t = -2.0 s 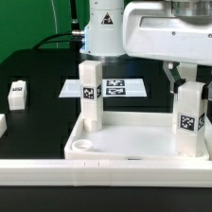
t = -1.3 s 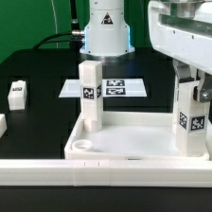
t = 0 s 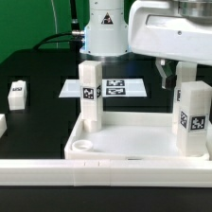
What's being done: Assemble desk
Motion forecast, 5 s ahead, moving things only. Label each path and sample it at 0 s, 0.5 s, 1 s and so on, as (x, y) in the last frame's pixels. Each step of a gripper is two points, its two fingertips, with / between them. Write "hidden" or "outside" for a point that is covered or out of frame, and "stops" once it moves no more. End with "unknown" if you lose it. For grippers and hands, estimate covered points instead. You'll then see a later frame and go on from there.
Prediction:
white desk top: (140, 142) (140, 142) (140, 142) (139, 141) (137, 139) (131, 135) (130, 135) (130, 137) stops
white desk leg: (194, 119) (194, 119) (195, 119) (195, 119) (191, 119) (175, 118) (177, 116) (185, 113) (188, 112) stops
white desk leg: (91, 95) (91, 95) (92, 95) (92, 94) (93, 91) (98, 85) (92, 88) (85, 93) (81, 95) stops
white desk leg: (184, 98) (184, 98) (184, 98) (185, 98) (185, 98) (184, 99) (179, 97) (174, 94) (171, 93) stops
gripper: (174, 88)/outside (179, 93)/outside (176, 96)/outside (187, 95)/(208, 95) (183, 95)/(205, 96) (167, 93)/(188, 97) (157, 84)/(198, 92) (103, 57)/(148, 63) (93, 60)/(137, 66) (31, 71)/(72, 75) (16, 77)/(56, 80)

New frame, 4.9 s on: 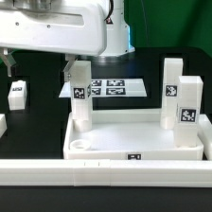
gripper: (19, 76)/(59, 80) outside/(19, 88) outside/(13, 88) outside/(15, 91) outside/(25, 92) outside/(24, 95) outside/(25, 96) outside/(29, 95) outside/(30, 99) (6, 100)/(25, 100) (8, 99)/(21, 99)

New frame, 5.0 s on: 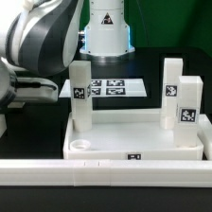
white desk leg: (17, 93) (16, 80) (16, 82) (17, 81) (18, 84) (17, 84) (15, 84) (25, 80) (39, 81) (50, 84) (68, 87)
gripper: (8, 99)/(21, 99) (7, 82)/(21, 81) (5, 83)/(20, 83) (4, 79)/(19, 79) (8, 74)/(24, 74) outside/(16, 72) (2, 58)/(20, 60) (10, 50)/(29, 52) (29, 48)/(50, 50) (41, 49)/(62, 49) (59, 54)/(80, 53)

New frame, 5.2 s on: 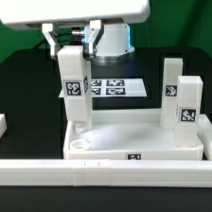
white desk leg: (76, 88) (74, 100) (75, 108) (75, 110) stops
gripper: (61, 56)/(82, 55) (60, 71)/(82, 71) (63, 78)/(84, 78) (63, 82)/(84, 83) (61, 82)/(87, 83) (49, 77)/(95, 79) (51, 69)/(98, 68) (43, 76)/(89, 76) (43, 79)/(89, 79) (56, 81)/(100, 77) (56, 79)/(103, 78)

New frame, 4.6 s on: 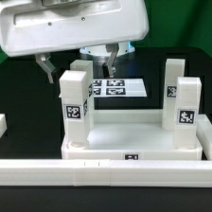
white desk top: (130, 138) (130, 138) (130, 138) (131, 138) (136, 141) (139, 142) stops
white desk leg: (187, 113) (187, 113) (187, 113) (188, 114) (193, 117) (198, 118) stops
white desk leg: (83, 95) (83, 95) (83, 95) (85, 95) (89, 96) stops
white desk leg: (173, 94) (173, 94) (173, 94) (175, 95) (182, 97) stops
white desk leg: (75, 110) (75, 110) (75, 110) (75, 111) (77, 110) (81, 111) (83, 111) stops
gripper: (59, 81)/(103, 76) (57, 79)/(104, 77) (54, 86)/(92, 84) (63, 86)/(83, 86) (66, 85)/(83, 87) (76, 85)/(85, 89) (81, 84)/(91, 91) (70, 84)/(102, 89) (63, 87)/(107, 89) (58, 90)/(105, 89) (71, 90)/(92, 89)

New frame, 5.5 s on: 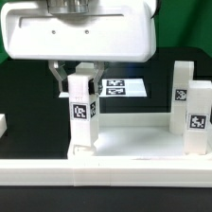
gripper: (71, 91)/(90, 92) (76, 91)/(88, 95) (77, 90)/(81, 96) (80, 89)/(87, 100) (75, 91)/(104, 99) (66, 94)/(110, 95) (60, 95)/(107, 92) (73, 95)/(94, 94) (74, 94)/(93, 95) (78, 93)/(91, 97) (81, 93)/(89, 99)

